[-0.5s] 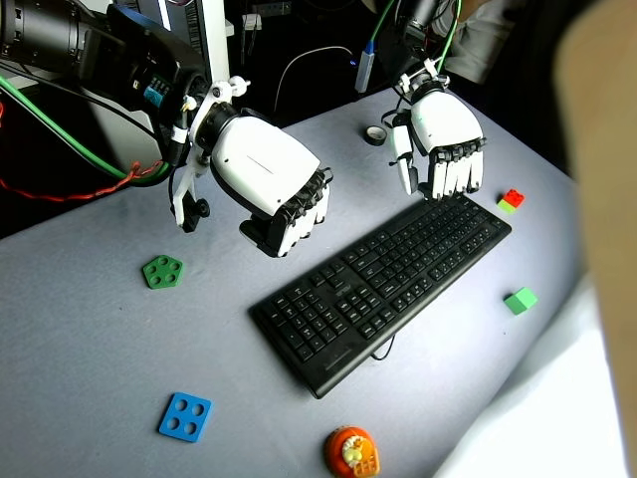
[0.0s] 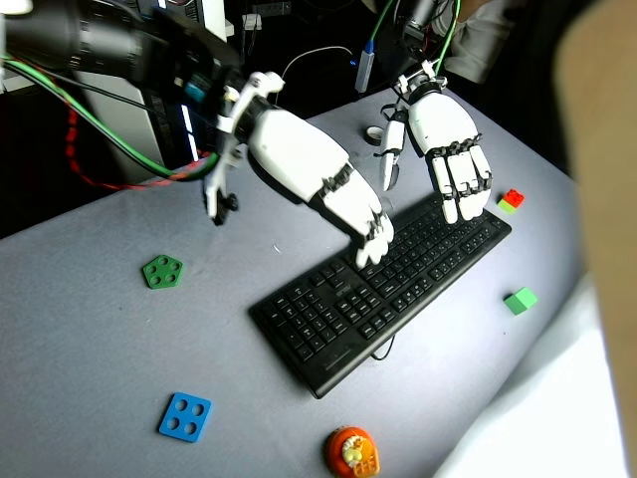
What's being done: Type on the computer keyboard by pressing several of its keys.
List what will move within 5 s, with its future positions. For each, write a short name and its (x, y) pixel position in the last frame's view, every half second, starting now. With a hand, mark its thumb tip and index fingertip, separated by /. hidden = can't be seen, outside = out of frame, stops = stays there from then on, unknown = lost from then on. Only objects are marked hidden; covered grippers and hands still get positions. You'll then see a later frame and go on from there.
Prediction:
left white robot hand: (333, 202)/(387, 239) (349, 210)/(392, 244) (364, 218)/(396, 248) (379, 226)/(401, 253) (382, 226)/(410, 256) (385, 226)/(419, 259) (375, 221)/(410, 253) (364, 215)/(401, 247) (354, 210)/(393, 240) (347, 205)/(390, 233) (340, 199)/(387, 225)
right white robot hand: (387, 188)/(451, 221) (388, 190)/(446, 225) (388, 191)/(442, 229) (389, 192)/(437, 233) (393, 193)/(441, 232) (396, 194)/(446, 231) (398, 198)/(448, 230) (399, 203)/(451, 229) (400, 207)/(454, 228) (402, 212)/(459, 226) (404, 216)/(465, 224)

